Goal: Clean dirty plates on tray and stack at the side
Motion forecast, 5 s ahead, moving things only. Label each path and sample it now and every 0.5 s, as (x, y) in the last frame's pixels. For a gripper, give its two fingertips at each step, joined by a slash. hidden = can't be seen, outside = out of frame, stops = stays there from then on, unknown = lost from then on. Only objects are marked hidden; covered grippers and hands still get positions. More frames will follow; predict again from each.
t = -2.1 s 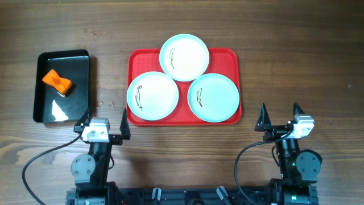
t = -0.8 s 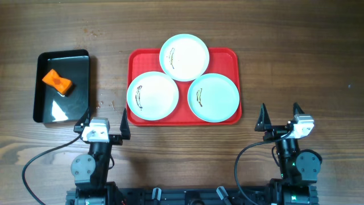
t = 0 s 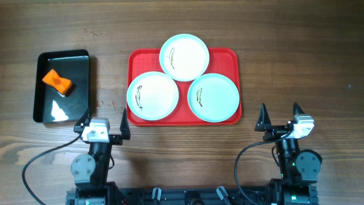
robot's left gripper: (92, 107)/(123, 110) (92, 107)/(123, 110) (117, 108)/(143, 118) (143, 118)/(157, 136) (119, 108)/(140, 114) (75, 87)/(103, 72) (43, 88)/(66, 67) (47, 87)/(61, 73) (53, 92)/(67, 79) (56, 93)/(66, 82) (63, 93)/(63, 93)

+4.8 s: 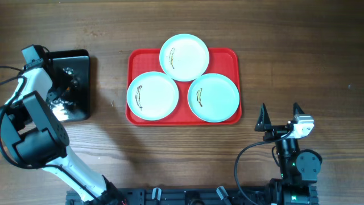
orange sponge: (59, 83) (66, 84) (72, 84) (75, 86) (74, 87) (74, 87) (74, 88) (74, 90) (74, 91) stops
robot's left gripper: (61, 89)/(62, 89) (68, 89)/(69, 88) (57, 91)/(71, 77) (60, 87)/(75, 73) (63, 87)/(76, 76) (68, 85)/(69, 85) (56, 92)/(78, 79) (63, 96)/(77, 87) (70, 98)/(85, 88) (67, 101)/(81, 92) (72, 96)/(72, 96)

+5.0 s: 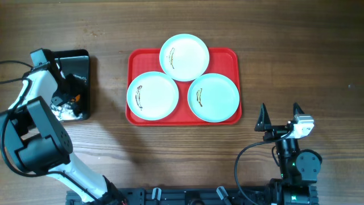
orange sponge: (72, 93) (72, 92) (72, 92) (71, 91) (71, 89) (71, 88) (70, 87) (70, 87) (70, 87) (70, 88) (69, 85)
robot's left gripper: (72, 96)/(72, 96) (63, 102)/(79, 93) (68, 99)/(74, 96) (56, 93)/(77, 80) (65, 89)/(77, 81) (61, 87)/(74, 79) (63, 94)/(79, 84) (61, 88)/(78, 78) (63, 88)/(79, 80) (65, 88)/(77, 82) (70, 85)/(70, 85)

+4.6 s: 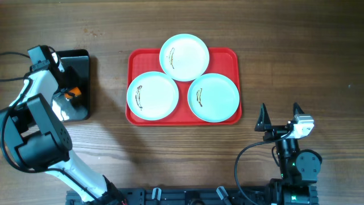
orange sponge: (70, 88) (68, 84) (66, 80) (63, 71) (46, 43) (53, 48) (110, 72) (154, 91) (154, 93) (153, 93) (150, 92)
robot's left gripper: (66, 88)/(77, 82) (70, 85)/(70, 85) (52, 62)/(52, 62) (67, 78)/(67, 78) (53, 49)/(53, 49) (58, 44)/(58, 44) (125, 62)/(125, 62) (155, 91)/(155, 91) (154, 94)/(154, 94) (154, 93)/(154, 93) (149, 93)/(149, 93)
robot's right gripper: (263, 104)/(293, 103) (263, 104)/(293, 103) (263, 104)/(293, 103) (263, 104)/(293, 103) (263, 104)/(293, 103) (263, 104)/(293, 103) (263, 104)/(293, 103) (263, 104)/(293, 103) (263, 104)/(293, 103) (262, 103)/(288, 103) (268, 102)/(276, 95)

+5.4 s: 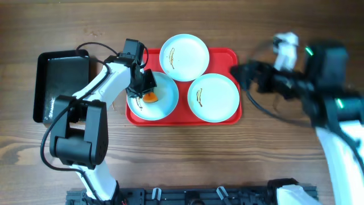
robot's right gripper: (231, 69)/(253, 70) (181, 65)/(197, 65) (177, 84)/(188, 84) (172, 85)/(181, 85) (175, 89)/(181, 89) (177, 90)/(177, 90) stops

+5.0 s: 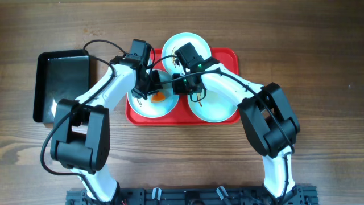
orange sponge: (156, 91) (159, 87) (159, 93) (146, 93) (143, 93) (151, 90) (147, 88) (144, 85) (141, 84) (145, 86) (140, 90)
robot's left gripper: (155, 93)/(155, 93) (158, 89)/(158, 89) (155, 96)/(155, 96) (140, 96)/(140, 96) (137, 94)/(137, 94) (150, 91)/(150, 91) (147, 89)/(147, 89) (133, 89)/(133, 89) (141, 84)/(141, 84) (146, 89)/(146, 89) (132, 95)/(132, 95)

